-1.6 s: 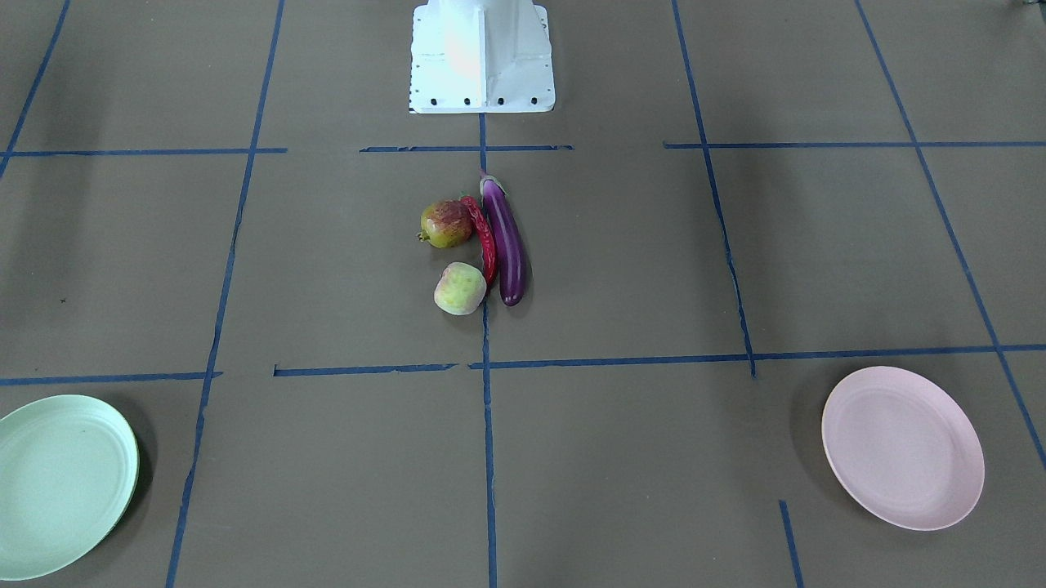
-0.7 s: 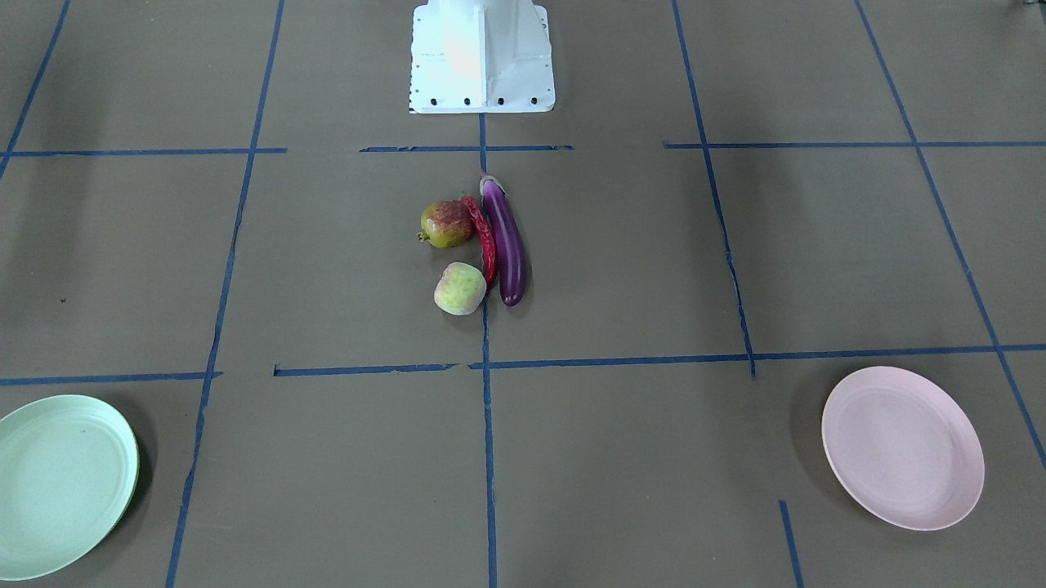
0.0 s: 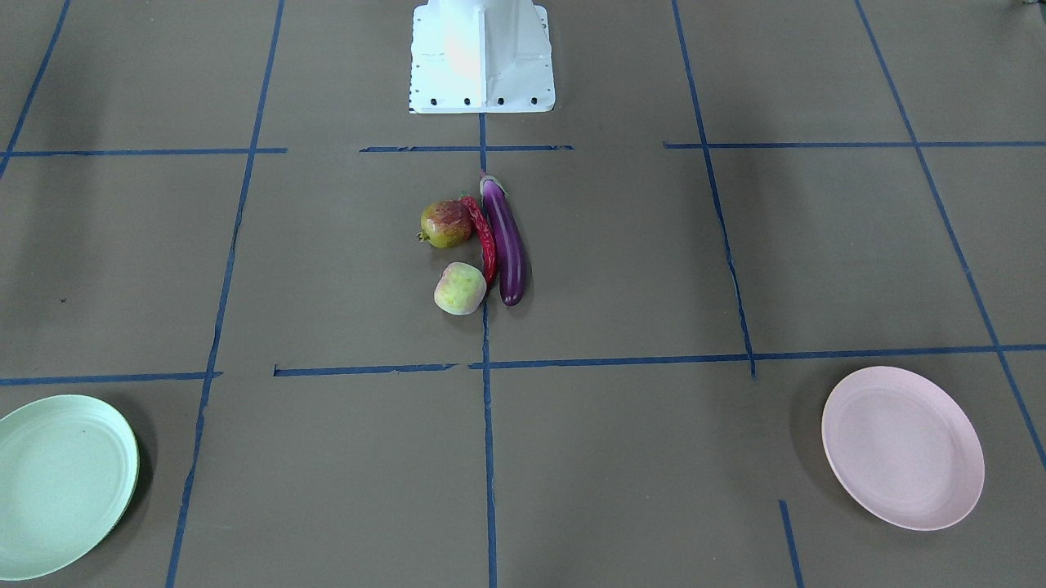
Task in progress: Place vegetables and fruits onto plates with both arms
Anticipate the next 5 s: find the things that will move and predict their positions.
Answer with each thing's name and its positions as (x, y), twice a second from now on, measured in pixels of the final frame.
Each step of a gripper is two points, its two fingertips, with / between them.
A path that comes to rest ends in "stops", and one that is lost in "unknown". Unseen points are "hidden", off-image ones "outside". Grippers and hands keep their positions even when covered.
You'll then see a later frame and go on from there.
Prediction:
pale green and pink peach: (461, 289) (461, 289) (461, 289) (461, 289) (461, 289) (461, 289) (461, 289) (431, 298) (341, 325) (234, 356) (86, 397)
robot's left gripper: outside outside outside outside outside outside outside outside outside outside/(990, 203) (885, 246)/(832, 234)
robot's right gripper: outside outside (85, 200)/(22, 208) (288, 212)/(228, 213) (437, 261)/(380, 252) (480, 304)/(428, 282) (481, 307)/(431, 282) (484, 299)/(436, 274) (446, 309)/(409, 289) (250, 365)/(202, 348) (81, 395)/(23, 384)

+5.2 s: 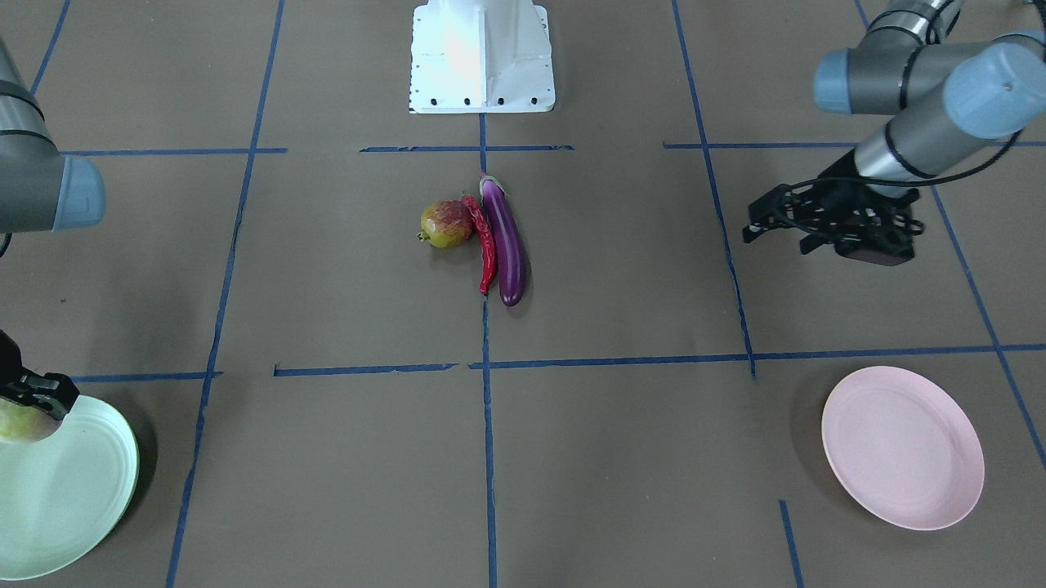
pale green and pink peach: (23, 415) (41, 419) (59, 423) (75, 426) stops
purple eggplant: (505, 240) (505, 240) (505, 240) (509, 242) (544, 263) (580, 284) (637, 315) (775, 386) (914, 457) (962, 485) (951, 485)
robot's left gripper: (803, 249)/(751, 239) (635, 227)/(582, 220) (555, 188)/(502, 184) (528, 183)/(477, 179) (519, 194)/(470, 191) (518, 218)/(496, 218) (632, 267)/(615, 270) (833, 348)/(814, 352) (950, 416)/(930, 420) (968, 422)/(911, 432) (938, 411)/(873, 420)
robot's right gripper: (62, 409)/(6, 400) (57, 416)/(2, 409) (66, 407)/outside (71, 399)/outside (69, 396)/outside (67, 395)/outside (102, 382)/(31, 376) (262, 300)/(203, 292) (389, 243)/(335, 235) (443, 231)/(392, 221) (464, 241)/(415, 225)

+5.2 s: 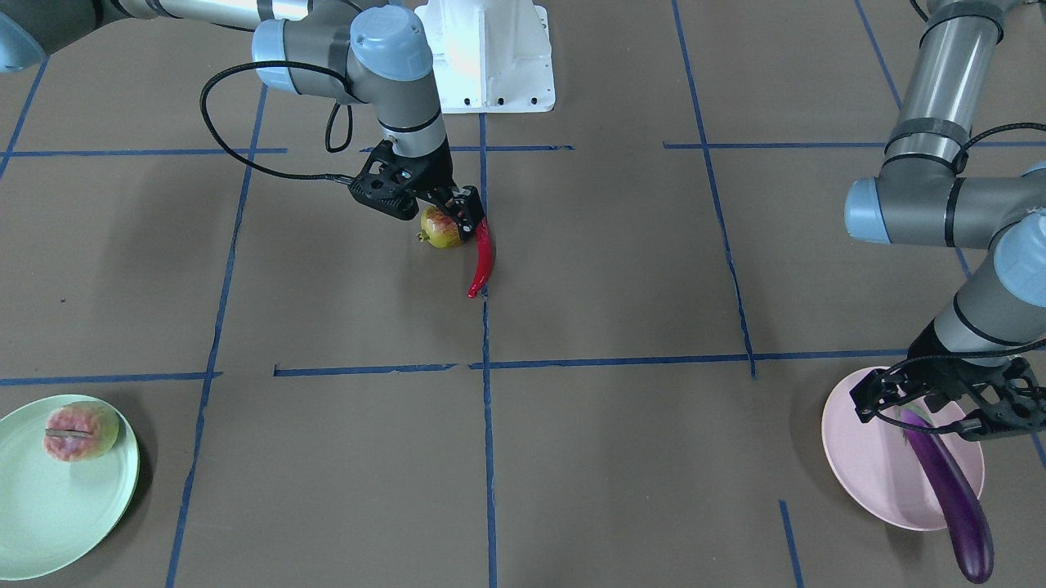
red-green pomegranate: (446, 224) (416, 246) (385, 268) (341, 300) (177, 424) (113, 452) (55, 474) (0, 495) stops
red chili pepper: (482, 245) (482, 245) (482, 245) (482, 245) (482, 245) (482, 245) (482, 245) (484, 247) (525, 278) (674, 347) (865, 430)
robot's left gripper: (929, 408)/(865, 417) (890, 388)/(831, 399) (735, 313)/(683, 324) (600, 248)/(549, 253) (548, 231)/(493, 233) (522, 241)/(466, 240) (517, 247)/(467, 246) (496, 249)/(469, 249) (496, 259)/(485, 259) (677, 347)/(665, 350) (883, 430)/(870, 434)
robot's right gripper: (464, 237)/(416, 218) (470, 227)/(424, 205) (458, 236)/(422, 217) (373, 302)/(332, 281) (214, 424)/(165, 400) (51, 519)/outside outside (25, 502)/outside (59, 494)/outside (131, 416)/(62, 405) (165, 360)/(99, 356)

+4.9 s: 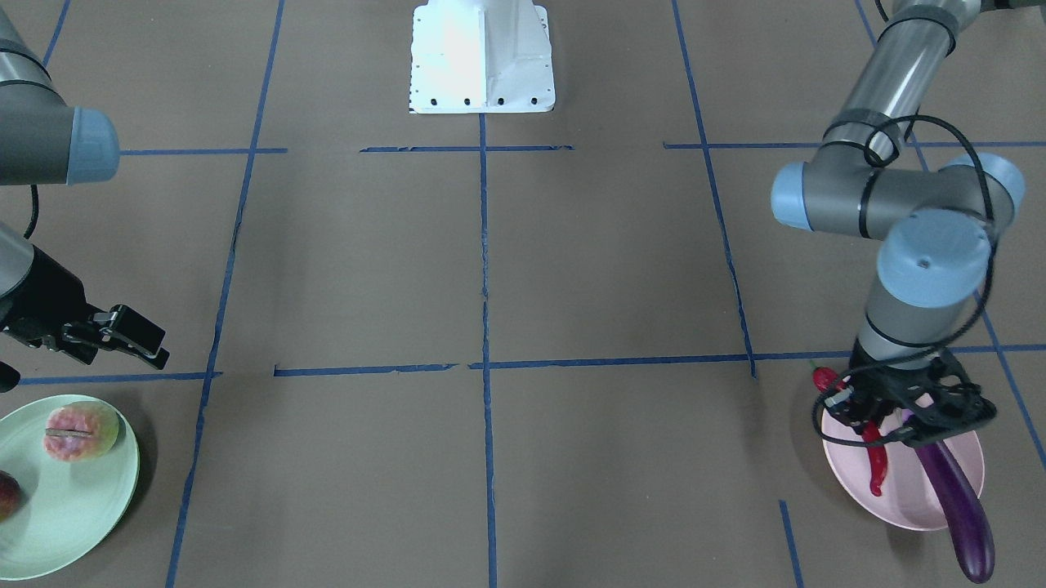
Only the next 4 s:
red chili pepper: (861, 426) (883, 452) (891, 464) stops
robot's left gripper: (864, 422)/(851, 426) (920, 455)/(903, 460) (927, 429)/(865, 443) (1007, 361)/(940, 353) outside outside outside outside outside
robot's right gripper: (162, 362)/(95, 358) (184, 351)/(119, 348) (168, 337)/(102, 332) (20, 314)/outside outside outside outside outside outside

